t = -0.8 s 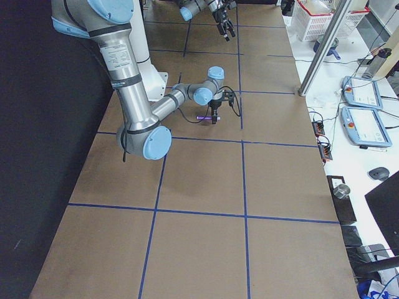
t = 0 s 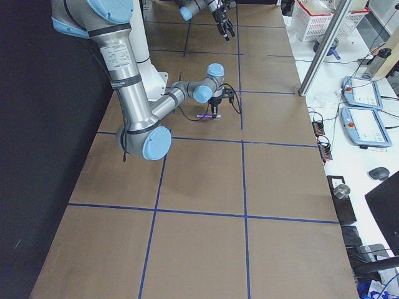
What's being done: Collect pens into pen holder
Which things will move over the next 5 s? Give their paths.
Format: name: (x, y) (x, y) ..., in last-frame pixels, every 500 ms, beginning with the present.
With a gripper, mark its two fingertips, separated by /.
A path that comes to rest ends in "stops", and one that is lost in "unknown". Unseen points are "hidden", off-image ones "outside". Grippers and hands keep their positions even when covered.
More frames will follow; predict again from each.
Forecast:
purple pen: (209, 116) (214, 97) (219, 79) (223, 67) (224, 68) (223, 71) (220, 75) (219, 77) (218, 80) hidden hidden
robot's left gripper: (233, 37)/(228, 41) (231, 39)/(226, 43) (232, 33)/(228, 38) (234, 24)/(230, 30) (233, 24)/(229, 30) (233, 25)/(229, 31) (233, 25)/(229, 31) (233, 26)/(229, 32) (233, 25)/(230, 31) (236, 17)/(233, 22) (237, 2)/(235, 7)
robot's right gripper: (214, 115)/(214, 117) (221, 95)/(221, 97) (232, 71)/(232, 73) (227, 63)/(228, 65) (227, 64)/(228, 66) (227, 67)/(227, 69) (223, 71)/(224, 72) (221, 72)/(223, 74) (218, 65)/(223, 72) (224, 62)/(230, 70) (235, 81)/(241, 92)

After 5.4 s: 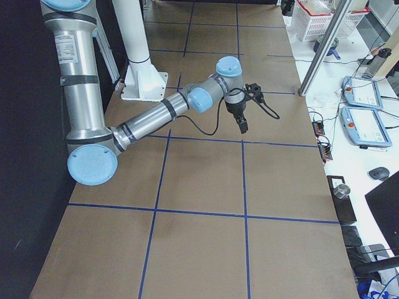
robot's right gripper: (238, 111)/(245, 125) (227, 151)/(229, 170) (216, 174)/(216, 194) (214, 177)/(212, 199) (213, 181)/(211, 203) (211, 189)/(208, 211) (210, 191)/(207, 213) stops

